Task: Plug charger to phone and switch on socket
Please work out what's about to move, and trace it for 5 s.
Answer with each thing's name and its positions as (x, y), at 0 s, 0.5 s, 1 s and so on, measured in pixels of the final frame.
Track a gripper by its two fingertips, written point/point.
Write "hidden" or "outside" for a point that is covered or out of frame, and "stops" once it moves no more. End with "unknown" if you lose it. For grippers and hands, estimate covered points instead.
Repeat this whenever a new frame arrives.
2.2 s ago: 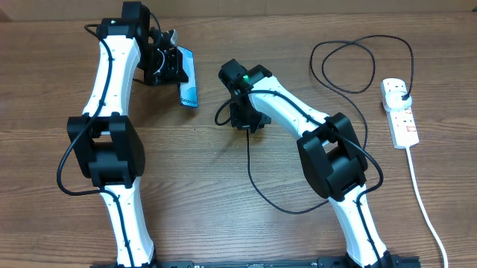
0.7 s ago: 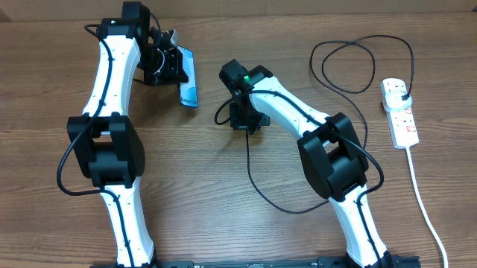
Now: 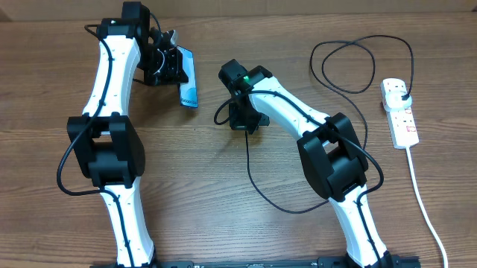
blue-screen Galaxy phone: (187, 77) (202, 58) (212, 46) (207, 47) (200, 50) (198, 51) stops
robot's left gripper: (186, 80)/(187, 80) (200, 67)/(200, 67) (213, 47)/(213, 47) (206, 50)/(206, 50) (198, 53)/(199, 53) (198, 55)/(198, 55) stops
robot's right gripper: (248, 128)/(248, 128) (244, 119)/(244, 119) (241, 114)/(241, 114) (260, 131)/(261, 131) (244, 107)/(265, 106) (242, 109)/(255, 108) (245, 117)/(254, 117) (250, 123)/(250, 123) (253, 143)/(269, 142) (257, 148)/(268, 147) (255, 148)/(264, 147)

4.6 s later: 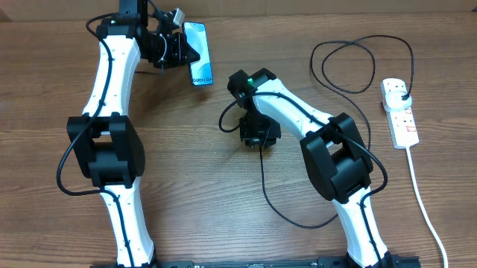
blue-screen Galaxy phone: (198, 54) (198, 55) (198, 55) (198, 55) (198, 55) (198, 55) (198, 55) (203, 53) (218, 44) (225, 45) (232, 46)
black charger cable: (342, 118) (342, 118) (342, 118) (342, 118) (342, 118) (342, 118) (342, 118) (341, 117) (337, 112) (335, 109) (333, 106)
robot's left gripper: (197, 57)/(198, 57) (197, 58)/(198, 58) (197, 59)/(198, 58) (197, 59)/(198, 59) (197, 59)/(198, 59) (197, 59)/(198, 59) (197, 59)/(198, 59) (204, 56)/(204, 56) (216, 44)/(216, 44) (219, 40)/(219, 40) (230, 49)/(230, 49)
robot's right gripper: (255, 148)/(265, 147) (255, 148)/(264, 147) (258, 147)/(266, 147) (261, 146)/(268, 146) (257, 145)/(264, 144) (258, 145)/(262, 145) (258, 145)/(260, 145) (256, 143)/(256, 143) (244, 117)/(244, 117) (242, 103)/(242, 103) (237, 106)/(237, 106)

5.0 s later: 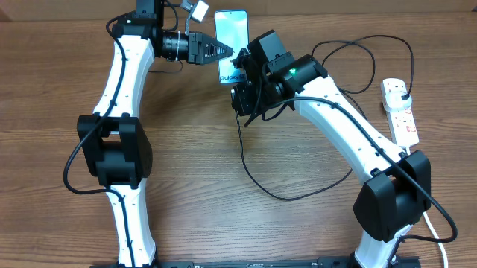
robot's right gripper: (237, 106)/(237, 106) (237, 101)/(237, 101) (238, 100)/(238, 100) (239, 97)/(239, 97) stops

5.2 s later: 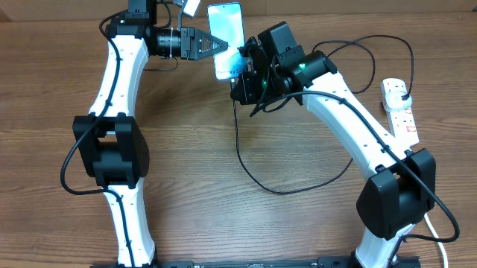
blue-screen Galaxy phone: (227, 41) (227, 41) (227, 41) (226, 40) (223, 46) (223, 67) (231, 91) (236, 104) (237, 105) (236, 106) (232, 109)
black charger cable: (332, 103) (332, 103) (332, 103) (332, 102) (331, 103) (330, 108) (332, 113) stops
robot's left gripper: (226, 44)/(226, 44) (226, 44)/(226, 44) (226, 44)/(226, 44) (226, 44)/(226, 44) (223, 46)/(223, 46) (218, 73)/(219, 73) (232, 96)/(232, 96) (234, 105)/(235, 104) (235, 108)/(238, 107) (229, 109)/(234, 107) (212, 111)/(224, 109)
robot's right gripper: (235, 96)/(235, 96) (235, 95)/(235, 95) (235, 94)/(235, 94) (235, 92)/(235, 92) (229, 91)/(242, 89) (240, 96)/(269, 98) (275, 93)/(306, 102) stops

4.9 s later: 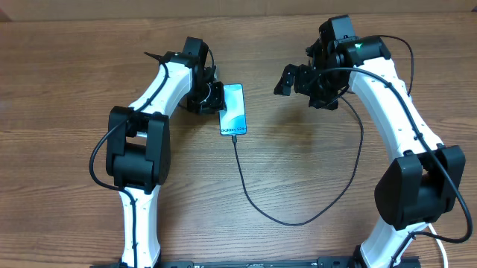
robot's left gripper: (214, 111)/(225, 109) (199, 84)/(218, 80) (136, 21)/(179, 13) stops
robot's right gripper: (277, 94)/(309, 103) (300, 94)/(333, 105) (408, 91)/(437, 116) (420, 102)/(448, 126) (416, 107)/(443, 131) (415, 109)/(443, 132) (414, 112)/(440, 135) (412, 110)/(438, 134) (411, 112)/(436, 136) (407, 113)/(431, 137) (417, 111)/(442, 138)

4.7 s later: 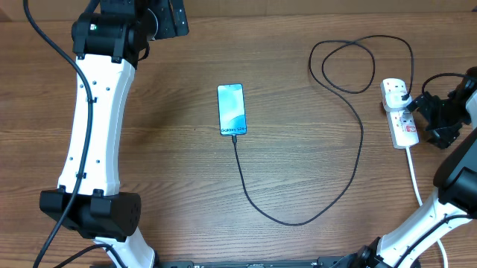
robot's left gripper: (135, 22)/(178, 15) (135, 23)/(178, 15) (135, 22)/(178, 15) (135, 22)/(178, 15) (135, 22)/(178, 15) (135, 22)/(177, 15) (135, 23)/(177, 15) (135, 23)/(177, 15) (135, 23)/(177, 15) (135, 23)/(177, 15) (132, 46)/(174, 40)
robot's right gripper: (406, 114)/(430, 139) (427, 106)/(454, 136) (372, 130)/(409, 152) (359, 159)/(395, 178) (346, 152)/(384, 160) (339, 149)/(378, 144) (340, 149)/(382, 142) (338, 151)/(378, 146) stops

